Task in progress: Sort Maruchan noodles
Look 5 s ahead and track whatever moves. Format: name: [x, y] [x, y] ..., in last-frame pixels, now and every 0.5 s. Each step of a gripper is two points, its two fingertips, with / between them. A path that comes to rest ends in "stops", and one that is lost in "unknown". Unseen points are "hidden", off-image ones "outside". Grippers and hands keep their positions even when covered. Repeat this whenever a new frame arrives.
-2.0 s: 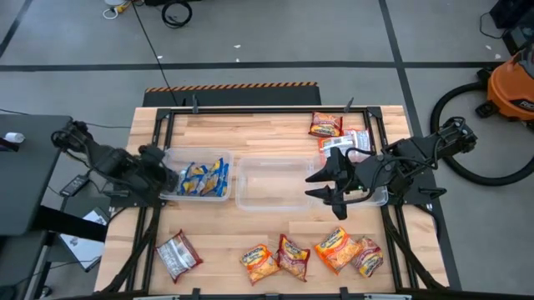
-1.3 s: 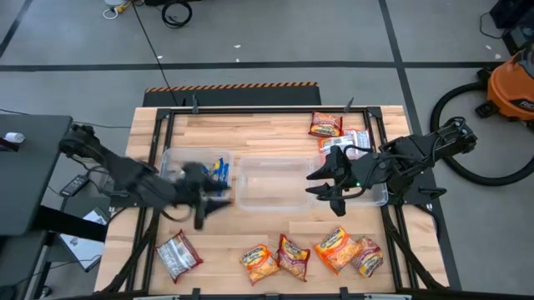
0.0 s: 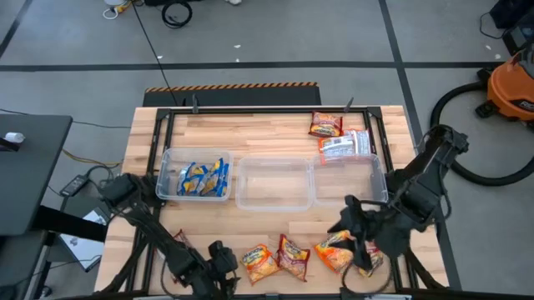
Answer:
orange Maruchan noodle packet: [259, 263] [262, 250] [264, 237] [266, 224] [272, 164] [266, 142] [260, 145] [260, 160] [264, 165] stops
robot's left gripper: [236, 262]/[240, 278] [242, 256]/[244, 267] [244, 277]/[245, 278] [256, 226]/[256, 226] [267, 165]/[267, 165] [262, 146]/[262, 146] [251, 148]/[251, 148] [252, 160]/[252, 160] [257, 165]/[257, 165] [261, 164]/[261, 164] [262, 165]/[262, 165]
robot's right gripper: [330, 246]/[328, 233] [340, 257]/[338, 244] [338, 258]/[336, 245] [322, 242]/[321, 227] [296, 177]/[302, 163] [275, 156]/[281, 136] [278, 135]/[282, 115] [281, 145]/[285, 125] [282, 170]/[284, 152] [267, 164]/[272, 153] [269, 167]/[270, 162]

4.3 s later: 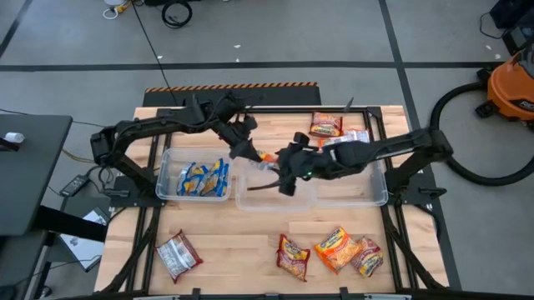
orange Maruchan noodle packet: [265, 162] [265, 166] [268, 167] [283, 169] [294, 176] [293, 184] [289, 189] stops
robot's left gripper: [260, 162]/[260, 162] [262, 165]/[262, 165] [263, 166]/[262, 167] [260, 153]/[258, 157] [230, 94]/[235, 99] [230, 104]/[234, 110] [230, 109]/[234, 116] [225, 111]/[229, 117] stops
robot's right gripper: [271, 166]/[275, 152] [267, 169]/[270, 160] [270, 165]/[271, 164] [280, 166]/[280, 166] [300, 172]/[300, 172] [290, 178]/[291, 178] [295, 180]/[296, 180] [290, 179]/[291, 179] [290, 184]/[293, 184] [292, 181]/[298, 180] [276, 178]/[282, 176]

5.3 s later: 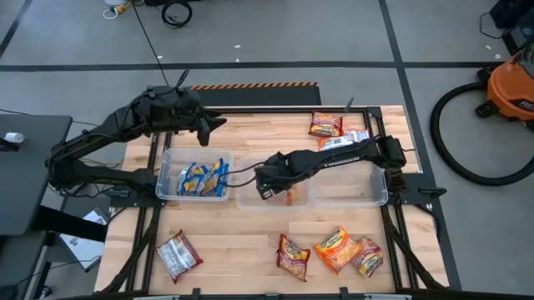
orange Maruchan noodle packet: [336, 148] [336, 148] [336, 148] [336, 148] [336, 148] [336, 148] [336, 148] [337, 147] [334, 146] [321, 141] [307, 136]
robot's left gripper: [222, 114]/[226, 121] [222, 115]/[226, 122] [221, 117]/[225, 124] [213, 131]/[214, 140] [215, 141]/[216, 151] [213, 134]/[216, 144] [231, 118]/[234, 127] [232, 121]/[236, 131] [233, 123]/[235, 132] [222, 126]/[223, 136] [217, 127]/[219, 137]
robot's right gripper: [276, 186]/[281, 184] [292, 186]/[297, 184] [280, 176]/[285, 174] [296, 139]/[305, 135] [323, 132]/[336, 128] [331, 138]/[343, 137] [317, 138]/[327, 135] [319, 145]/[327, 142] [321, 146]/[325, 144] [319, 140]/[320, 140] [309, 120]/[309, 120]

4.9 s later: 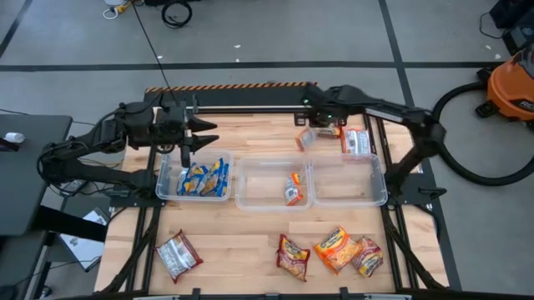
orange Maruchan noodle packet: [310, 137] [291, 131] [275, 167] [270, 182] [278, 187] [286, 187] stops
robot's left gripper: [218, 127]/[219, 137] [214, 128]/[216, 138] [209, 128]/[210, 137] [210, 132]/[211, 141] [209, 131]/[211, 140] [209, 129]/[211, 139] [219, 137]/[221, 147] [240, 171]/[240, 182] [261, 178]/[263, 187] [262, 178]/[264, 187] [256, 170]/[258, 180]
robot's right gripper: [312, 124]/[312, 124] [291, 122]/[291, 122] [274, 157]/[274, 157] [266, 176]/[266, 176] [282, 178]/[282, 178] [294, 173]/[294, 173] [298, 169]/[298, 169] [293, 170]/[294, 170] [297, 171]/[298, 171] [296, 172]/[298, 171] [292, 180]/[295, 178]

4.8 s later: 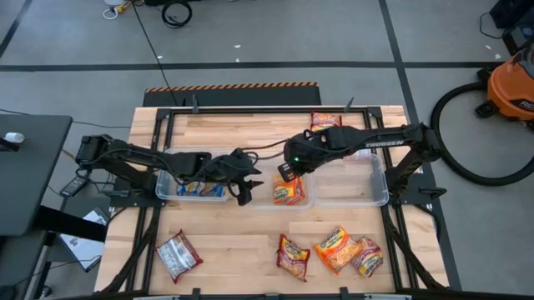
robot's left gripper: [261, 174]/[263, 184] [250, 168]/[252, 178] [251, 183]/[252, 193] [249, 186]/[250, 195] stops
robot's right gripper: [293, 170]/[295, 169] [306, 218]/[309, 213] [340, 277]/[337, 262] outside/[339, 292] [333, 286]/[323, 273] [327, 269]/[319, 257] [332, 263]/[324, 255] [327, 257]/[326, 255] [317, 247]/[317, 247] [338, 273]/[329, 265] [336, 269]/[326, 264]

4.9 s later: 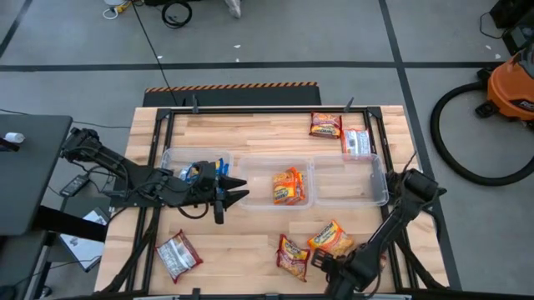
orange Maruchan noodle packet: [331, 242] [331, 242] [326, 239] [302, 226] [274, 196] [266, 174] [265, 178] [266, 183] [267, 186] [268, 190] [268, 194]
robot's left gripper: [247, 183]/[249, 192] [246, 183]/[249, 192] [246, 181]/[249, 190] [246, 181]/[249, 190] [242, 190]/[244, 199] [245, 183]/[247, 191] [253, 184]/[255, 192] [255, 183]/[256, 191] [255, 184]/[256, 192] [252, 183]/[251, 192] [257, 182]/[255, 193]
robot's right gripper: [338, 271]/[327, 266] [332, 263]/[327, 261] [324, 259]/[324, 259] [303, 243]/[303, 242] [265, 184]/[265, 184] [258, 161]/[258, 161] [257, 172]/[257, 172] [260, 169]/[260, 168] [255, 167]/[255, 167] [261, 192]/[261, 192] [261, 206]/[261, 206]

